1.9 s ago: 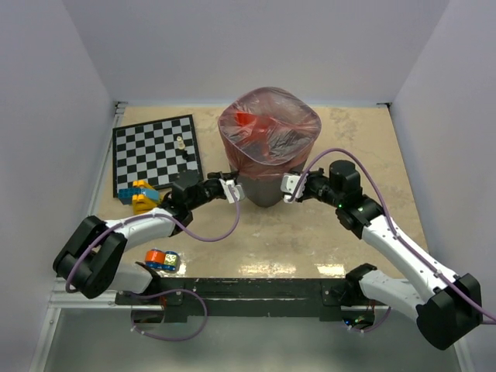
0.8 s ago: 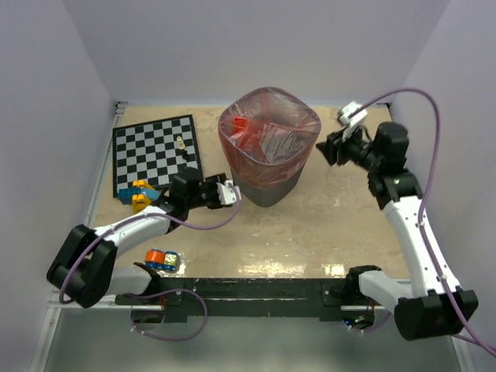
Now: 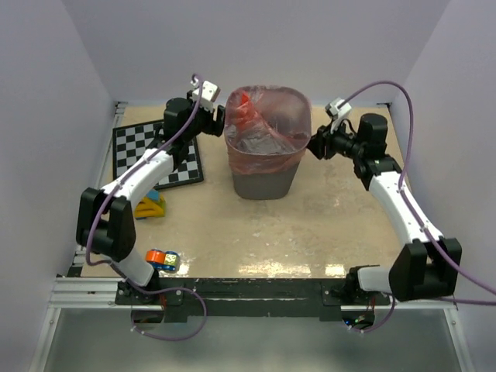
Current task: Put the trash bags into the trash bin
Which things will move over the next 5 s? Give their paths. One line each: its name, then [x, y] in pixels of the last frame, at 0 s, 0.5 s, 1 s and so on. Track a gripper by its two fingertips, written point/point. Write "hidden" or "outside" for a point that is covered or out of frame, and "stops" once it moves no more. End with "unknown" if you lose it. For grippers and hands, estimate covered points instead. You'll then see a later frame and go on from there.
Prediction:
robot's left gripper: [211, 108]/[229, 118] [201, 106]/[219, 114] [203, 122]/[219, 132] [218, 145]/[229, 157] [221, 154]/[230, 166] [220, 155]/[229, 167] [220, 156]/[229, 167] [220, 155]/[229, 167] [218, 154]/[228, 166] [219, 151]/[230, 162] [220, 150]/[233, 166]
robot's right gripper: [302, 144]/[308, 139] [315, 170]/[326, 156] [309, 155]/[324, 134] [321, 133]/[330, 126] [317, 138]/[318, 136] [319, 142]/[319, 140] [322, 131]/[323, 126] [315, 124]/[315, 120] [315, 128]/[315, 128] [314, 147]/[314, 147] [306, 156]/[306, 156]

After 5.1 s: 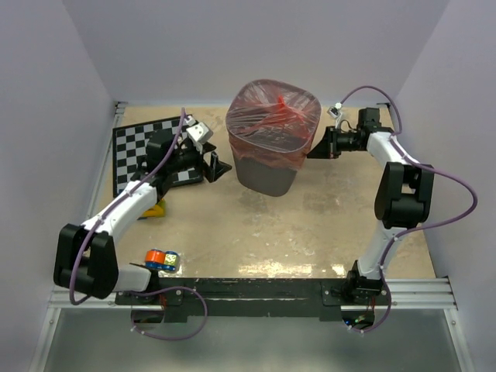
red translucent trash bag: [273, 124] [273, 124] [273, 124] [273, 123] [273, 123] [277, 122] [282, 122] [283, 122] [283, 122] [278, 122] [279, 133]
grey trash bin: [271, 136] [271, 136] [271, 136] [271, 136] [272, 135] [275, 134] [280, 133] [281, 133] [281, 133] [278, 134] [278, 144]
robot's left gripper: [216, 148]/[231, 166] [229, 145]/[241, 167] [244, 156]/[244, 156] [235, 170]/[235, 170] [222, 150]/[235, 166] [240, 144]/[246, 152] [246, 146]/[246, 146] [241, 169]/[241, 169] [208, 123]/[219, 130] [233, 114]/[243, 118] [228, 139]/[238, 144]
robot's right gripper: [307, 156]/[307, 156] [308, 155]/[308, 155] [308, 155]/[308, 155] [310, 156]/[310, 156] [310, 158]/[310, 158] [310, 157]/[310, 157] [312, 158]/[312, 158] [311, 161]/[311, 161] [334, 148]/[347, 143] [316, 128]/[331, 116] [316, 128]/[329, 122]

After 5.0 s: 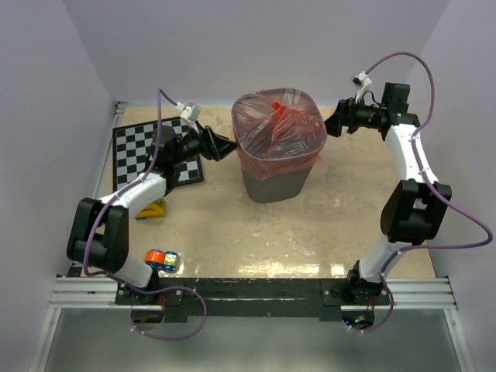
robot's left gripper: [228, 139]/[238, 144] [227, 154]/[233, 153] [236, 139]/[236, 139] [233, 153]/[233, 153] [231, 156]/[231, 156] [230, 155]/[230, 155] [231, 155]/[231, 155] [232, 152]/[232, 152] [230, 159]/[230, 159] [234, 143]/[234, 143] [231, 150]/[231, 150]
robot's right gripper: [316, 128]/[329, 122] [322, 128]/[332, 127] [319, 136]/[325, 137] [319, 140]/[328, 142] [320, 152]/[332, 149] [322, 171]/[333, 145] [320, 152]/[320, 151] [317, 171]/[317, 171] [310, 171]/[310, 171] [308, 175]/[308, 175] [317, 176]/[317, 176]

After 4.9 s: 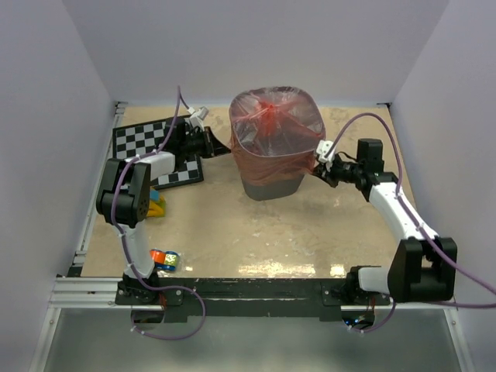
robot's left gripper: [230, 150]/[230, 150] [232, 147]/[232, 147] [229, 155]/[229, 155] [215, 152]/[223, 153] [203, 143]/[215, 146] [202, 148]/[213, 150] [201, 152]/[212, 154] [201, 153]/[212, 155] [202, 153]/[212, 155] [201, 153]/[212, 155] [198, 151]/[210, 154]
robot's right gripper: [311, 173]/[311, 173] [312, 174]/[312, 174] [314, 175]/[314, 175] [345, 135]/[361, 130] [267, 117]/[274, 97] [265, 141]/[270, 129] [268, 156]/[273, 146] [269, 169]/[273, 160] [268, 170]/[272, 161] [271, 177]/[274, 168] [266, 159]/[277, 139]

